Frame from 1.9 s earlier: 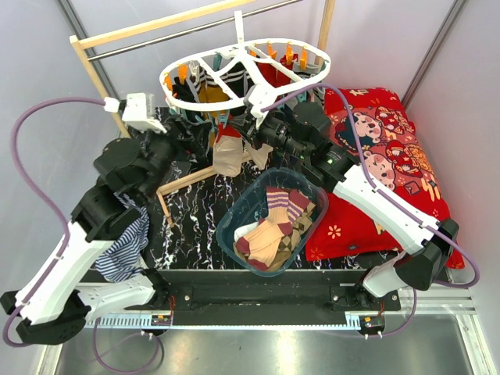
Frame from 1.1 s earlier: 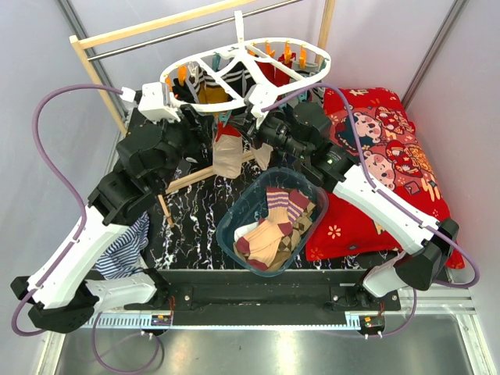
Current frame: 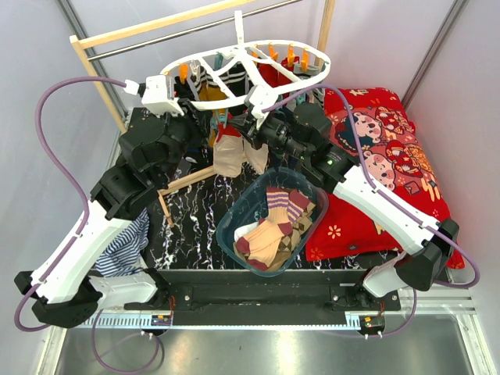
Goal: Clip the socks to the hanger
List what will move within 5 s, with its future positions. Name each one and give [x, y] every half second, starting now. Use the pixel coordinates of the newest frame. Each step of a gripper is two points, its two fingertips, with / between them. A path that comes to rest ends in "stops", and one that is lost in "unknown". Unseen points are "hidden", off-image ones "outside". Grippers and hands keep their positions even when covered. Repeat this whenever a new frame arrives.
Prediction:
beige sock with red cuff: [228, 152] [235, 153] [233, 146] [235, 148] [232, 146] [236, 153] [233, 152] [236, 150] [234, 152] [234, 147] [234, 143]
tan sock with purple stripes and maroon toe: [267, 222] [267, 222] [267, 222] [267, 222] [267, 222] [267, 222] [267, 221] [267, 220] [269, 207] [254, 196] [243, 181]
robot's right gripper: [229, 119]/[229, 119] [230, 125]/[232, 121] [258, 157]/[267, 147] [271, 194]/[282, 192] [273, 197]/[281, 197] [276, 197]/[280, 197] [280, 190]/[280, 190] [278, 200]/[278, 200] [273, 191]/[273, 191] [251, 172]/[251, 172] [237, 159]/[237, 159]

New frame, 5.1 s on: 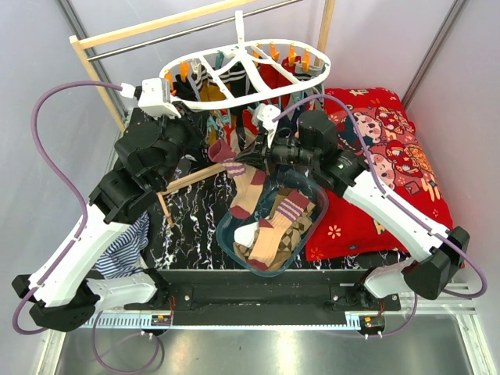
tan sock with purple stripes and maroon toe: [241, 178] [238, 171] [237, 164] [237, 166] [237, 165] stops
robot's left gripper: [203, 111]/[207, 111] [205, 112]/[209, 111] [204, 112]/[208, 111] [204, 112]/[208, 111] [204, 111]/[208, 111] [204, 111]/[208, 111] [206, 110]/[210, 109] [207, 110]/[211, 109] [203, 110]/[215, 109] [181, 110]/[210, 108] [142, 122]/[172, 115]
robot's right gripper: [236, 157]/[236, 157] [232, 145]/[232, 145] [230, 139]/[230, 139] [229, 139]/[229, 139] [230, 141]/[230, 141] [229, 139]/[229, 139] [226, 137]/[226, 137] [226, 136]/[226, 136] stops

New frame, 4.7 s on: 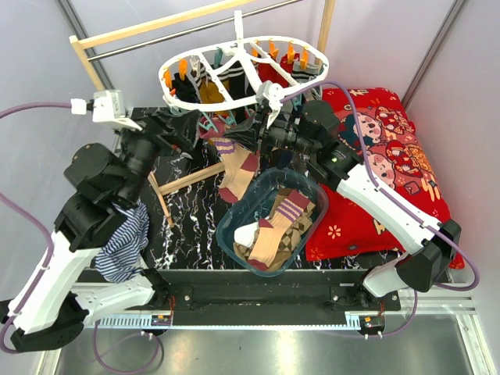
white oval clip hanger: [244, 73] [244, 72] [245, 72] [245, 72] [247, 72] [248, 72] [250, 71] [251, 71] [254, 69] [260, 65] [260, 63]
beige sock with red cuff: hidden hidden hidden hidden [250, 146] hidden hidden hidden [262, 144] [265, 145] [266, 142]
tan sock with purple stripes and maroon toe: [234, 162] [235, 161] [236, 161] [238, 161] [238, 161] [238, 161] [238, 161] [242, 159] [249, 157] [249, 162] [247, 154]
robot's left gripper: [168, 113]/[197, 110] [132, 124]/[162, 115] [147, 120]/[174, 111] [157, 115]/[180, 108] [165, 110]/[186, 106] [171, 109]/[190, 107] [177, 105]/[190, 104] [183, 104]/[189, 104] [201, 112]/[207, 111] [213, 114]/[219, 113] [214, 112]/[221, 111]
robot's right gripper: [224, 132]/[224, 132] [225, 132]/[225, 132] [227, 133]/[227, 133] [229, 132]/[229, 132] [230, 133]/[230, 133] [230, 133]/[230, 133] [230, 135]/[230, 135] [235, 137]/[235, 137] [256, 130]/[262, 126] [282, 162]/[293, 158] [285, 197]/[293, 198]

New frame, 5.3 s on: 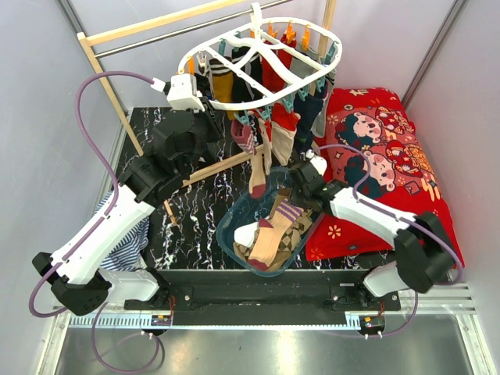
tan sock with purple stripes and maroon toe: [277, 230] [275, 230] [275, 227] [274, 225] [266, 201] [240, 186] [235, 171] [232, 164] stops
robot's right gripper: [290, 198]/[297, 200] [293, 199]/[298, 201] [297, 194]/[297, 194] [289, 192]/[289, 192] [266, 182]/[266, 182] [238, 169]/[238, 169] [227, 151]/[227, 151] [227, 141]/[227, 141] [227, 139]/[227, 139] [226, 135]/[226, 135] [224, 133]/[224, 133]

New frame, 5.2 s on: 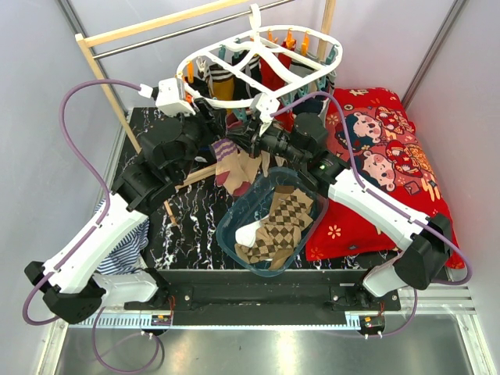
beige sock with red cuff: [263, 146] [265, 145] [268, 143] [269, 143] [270, 143] [271, 143] [273, 142] [272, 133] [273, 128] [280, 138] [287, 142]
tan sock with purple stripes and maroon toe: [245, 154] [246, 153] [251, 153] [252, 153] [253, 153] [254, 152] [256, 152] [260, 152] [263, 153] [265, 161] [271, 160]
tan sock with purple stripes and maroon toe: [230, 160] [232, 158] [239, 156] [240, 156] [242, 156] [243, 156] [245, 155] [249, 154] [253, 154] [254, 156] [251, 162]
robot's left gripper: [205, 113]/[224, 109] [181, 112]/[209, 108] [169, 109]/[195, 110] [178, 106]/[203, 115] [188, 100]/[209, 108] [191, 95]/[209, 101] [199, 96]/[205, 98] [208, 109]/[214, 110] [222, 116]/[227, 117] stops
robot's right gripper: [224, 132]/[224, 132] [226, 128]/[226, 128] [234, 127]/[234, 127] [237, 126]/[237, 126] [238, 125]/[238, 125] [238, 125]/[238, 125] [239, 127]/[239, 127] [258, 119]/[258, 119] [275, 126]/[287, 119] [295, 177]/[308, 175] [295, 197]/[306, 199]

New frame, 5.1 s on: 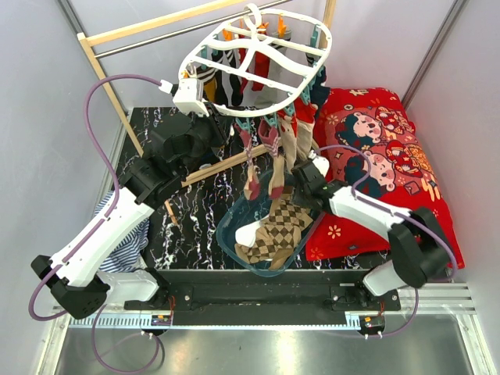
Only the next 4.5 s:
brown argyle sock: [287, 219] [291, 213] [295, 206] [298, 199] [280, 191] [260, 185] [247, 183] [245, 176] [246, 172] [245, 170]
robot's right gripper: [293, 198]/[303, 201] [297, 202]/[299, 202] [305, 190]/[305, 190] [299, 182]/[299, 182] [283, 169]/[283, 169] [256, 164]/[256, 164] [237, 165]/[237, 165] [238, 151]/[238, 151] [237, 145]/[237, 145] [236, 146]/[236, 146]

